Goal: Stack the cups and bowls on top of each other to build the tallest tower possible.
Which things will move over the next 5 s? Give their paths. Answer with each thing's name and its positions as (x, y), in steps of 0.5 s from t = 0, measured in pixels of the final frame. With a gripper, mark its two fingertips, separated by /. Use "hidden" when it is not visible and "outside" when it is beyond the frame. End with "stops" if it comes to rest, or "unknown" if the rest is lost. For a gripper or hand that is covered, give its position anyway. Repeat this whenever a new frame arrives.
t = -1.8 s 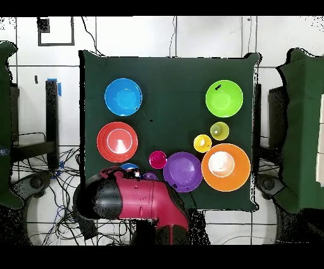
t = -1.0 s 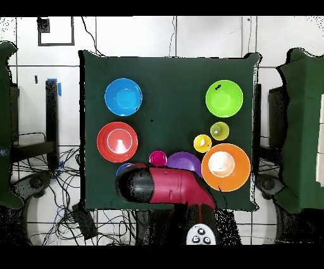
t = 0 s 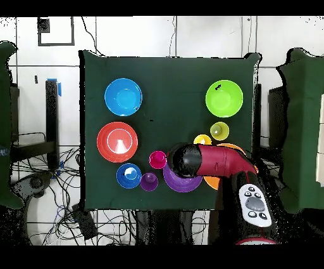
gripper: (185, 156)/(195, 156) (187, 153)/(197, 153) (191, 155)/(201, 155) (195, 151)/(205, 150) (203, 148)/(212, 146) (206, 147)/(215, 143) (205, 144)/(214, 141) (214, 145)/(224, 142) (219, 156)/(229, 153) (217, 169)/(227, 167) (216, 173)/(226, 171)

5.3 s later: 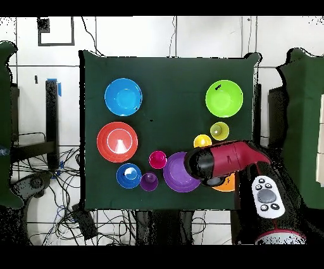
gripper: (213, 173)/(223, 171) (207, 172)/(217, 170) (204, 171)/(213, 168) (200, 169)/(209, 166) (197, 171)/(206, 168) (194, 172)/(202, 169) (194, 173)/(202, 169) (194, 172)/(203, 169) (195, 172)/(204, 169) (196, 172)/(204, 168) (194, 170)/(202, 166)

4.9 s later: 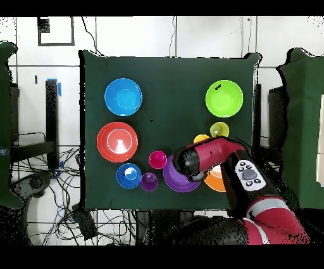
purple bowl: (182, 172) (182, 172) (182, 172) (182, 172) (181, 170) (181, 170) (182, 166) (182, 163) stops
large orange bowl: (226, 168) (226, 169) (226, 169) (225, 168) (225, 167) (225, 166) (226, 161) (225, 153) (221, 145) (219, 143) (219, 143)
yellow cup: (202, 143) (202, 143) (202, 143) (201, 143) (200, 142) (200, 142) (198, 139) (194, 136) (186, 130) stops
olive green cup: (219, 131) (219, 131) (219, 131) (219, 131) (219, 131) (219, 131) (218, 127) (211, 121) (201, 117) stops
gripper: (194, 170)/(202, 166) (194, 170)/(202, 166) (194, 169)/(202, 166) (196, 168)/(201, 166) (200, 167)/(200, 166) (200, 166)/(200, 166) (200, 162)/(201, 162) (200, 157)/(200, 157) (198, 153)/(198, 153) stops

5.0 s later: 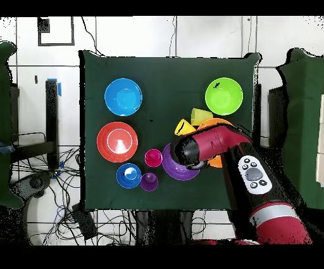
gripper: (198, 152)/(198, 152) (192, 153)/(201, 150) (192, 153)/(201, 149) (192, 151)/(201, 148) (192, 150)/(201, 146) (191, 149)/(200, 146) (193, 147)/(202, 144) (197, 145)/(206, 141) (198, 145)/(207, 141) (198, 145)/(207, 141) (195, 140)/(204, 136)

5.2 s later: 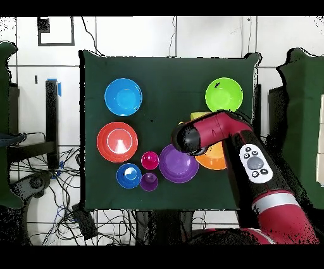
gripper: (193, 139)/(202, 135) (192, 138)/(201, 134) (191, 137)/(201, 134) (189, 134)/(199, 131) (189, 134)/(198, 131) (187, 134)/(196, 131) (180, 136)/(189, 132) (182, 133)/(190, 128) (187, 127)/(194, 121) (192, 127)/(199, 121) (195, 128)/(203, 122)

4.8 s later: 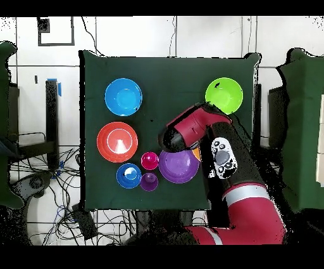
large orange bowl: (216, 142) (217, 142) (217, 142) (217, 142) (217, 141) (225, 144) stops
gripper: (194, 127)/(201, 122) (195, 129)/(202, 123) (195, 128)/(201, 122) (196, 127)/(202, 121) (195, 127)/(202, 122) (196, 125)/(196, 125) (195, 126)/(195, 126) (197, 130)/(197, 130) (194, 134)/(202, 130) (194, 133)/(202, 128) (197, 135)/(206, 130)

